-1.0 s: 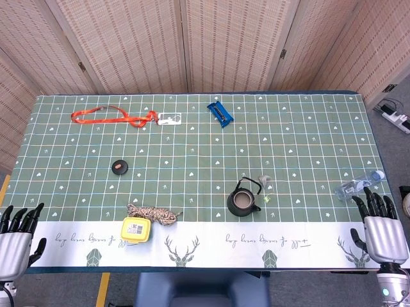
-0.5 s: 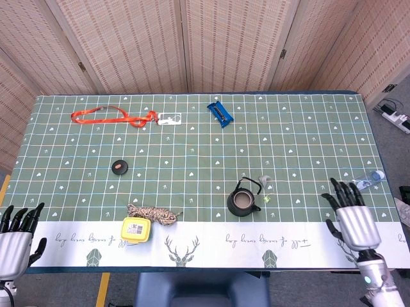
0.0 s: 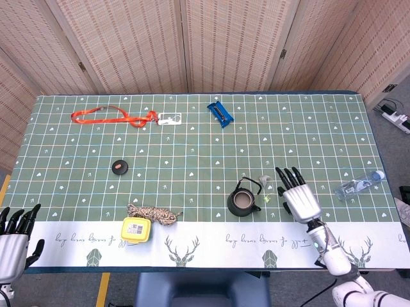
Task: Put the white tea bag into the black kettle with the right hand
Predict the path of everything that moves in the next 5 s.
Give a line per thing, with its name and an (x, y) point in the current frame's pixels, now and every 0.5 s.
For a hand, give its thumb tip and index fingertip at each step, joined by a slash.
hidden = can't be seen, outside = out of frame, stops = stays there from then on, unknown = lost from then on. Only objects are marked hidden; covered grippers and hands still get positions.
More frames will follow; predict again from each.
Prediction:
white tea bag: (265, 181) (265, 181) (265, 181) (265, 181) (265, 181) (265, 181) (265, 181) (264, 181) hidden (228, 205) (237, 195)
right robot hand: (284, 203)/(279, 189) (274, 203)/(269, 192) (268, 202)/(265, 194) (266, 201)/(263, 194) (266, 200)/(263, 194) (267, 199)/(264, 193) (267, 195)/(264, 188) (267, 186)/(264, 178) (259, 176)/(256, 167) (255, 171)/(252, 162) (254, 171)/(251, 163)

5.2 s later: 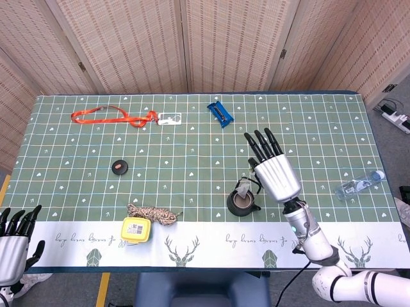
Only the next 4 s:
white tea bag: (243, 189) (241, 195) (242, 199) hidden hidden hidden hidden (242, 201) (242, 201)
left robot hand: (43, 241)/(40, 206) (42, 240)/(40, 205) (42, 240)/(40, 205) (42, 240)/(40, 205) (42, 240)/(40, 205) (38, 240)/(34, 205) (32, 239)/(26, 203) (30, 239)/(23, 203) (33, 240)/(27, 204)
right robot hand: (254, 173)/(251, 164) (251, 176)/(248, 168) (245, 188)/(242, 182) (235, 202)/(233, 196) (227, 210)/(224, 205) (225, 211)/(221, 207) (229, 218)/(212, 199) (253, 218)/(231, 186) (316, 223)/(310, 184)

